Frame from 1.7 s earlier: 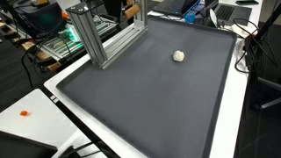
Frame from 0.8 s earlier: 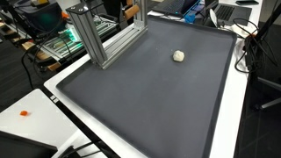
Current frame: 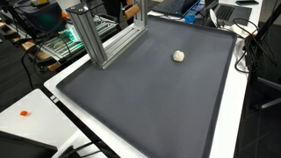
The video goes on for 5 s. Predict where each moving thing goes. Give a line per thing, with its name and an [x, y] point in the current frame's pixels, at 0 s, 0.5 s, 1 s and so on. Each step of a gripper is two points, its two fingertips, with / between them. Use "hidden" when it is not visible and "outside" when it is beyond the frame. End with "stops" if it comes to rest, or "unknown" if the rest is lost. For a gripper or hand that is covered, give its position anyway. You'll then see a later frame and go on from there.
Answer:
wooden dough roller: [130, 8] [130, 8] [130, 8] [133, 7] [138, 5] [143, 3] [156, 5] [169, 9] [173, 13] [180, 25] [182, 35]
gripper: outside outside outside outside outside outside outside outside outside [178, 2]/outside [181, 19]/[187, 16]

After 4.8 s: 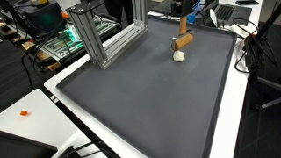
wooden dough roller: [183, 33] [180, 38] [178, 42] [176, 42] [174, 42] [178, 43] [183, 46] [182, 46] [178, 44] [173, 43] [173, 43]
gripper: [181, 12]/[187, 10] [180, 24]/[186, 22] [177, 26]/[184, 23] [176, 26]/[182, 24] [174, 27]/[180, 24] [177, 28]/[183, 25] [181, 30]/[187, 27] [181, 32]/[188, 29] [177, 29]/[183, 26] [172, 28]/[179, 25] [172, 28]/[179, 26]

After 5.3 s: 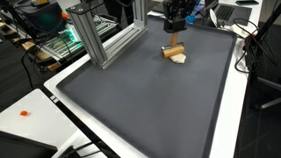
wooden dough roller: [173, 44] [175, 46] [176, 46] [177, 46] [177, 45] [176, 43] [177, 43] [178, 46] [180, 48] [181, 49] [180, 46]
gripper: [172, 29]/[180, 27] [173, 30]/[183, 29] [174, 34]/[184, 33] [174, 32]/[185, 31] [174, 30]/[184, 29] [173, 28]/[183, 27] [174, 28]/[184, 28] [176, 30]/[186, 29] [178, 31]/[188, 30] stops

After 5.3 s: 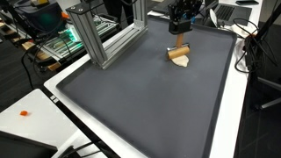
wooden dough roller: [179, 45] [174, 41] [176, 43] [179, 45] [180, 48] [181, 50] [181, 51] [181, 50] [180, 47] [179, 43] [179, 38]
gripper: [177, 30]/[186, 28] [173, 27]/[181, 25] [175, 29]/[184, 27] [177, 30]/[187, 28] [178, 31]/[188, 30] [178, 34]/[189, 34] [178, 35]/[189, 35] [178, 35]/[189, 34] [178, 31]/[189, 31] [177, 28]/[187, 27] [176, 26]/[185, 26]

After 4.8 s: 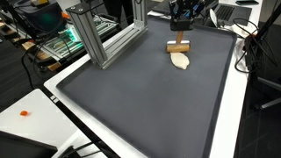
wooden dough roller: [179, 41] [178, 33] [178, 24] [174, 14] [165, 8] [155, 6] [145, 3] [139, 2] [136, 3] [132, 4] [131, 6]
gripper: [177, 27]/[186, 26] [176, 24]/[185, 23] [176, 11]/[186, 10] outside outside outside outside outside outside outside outside

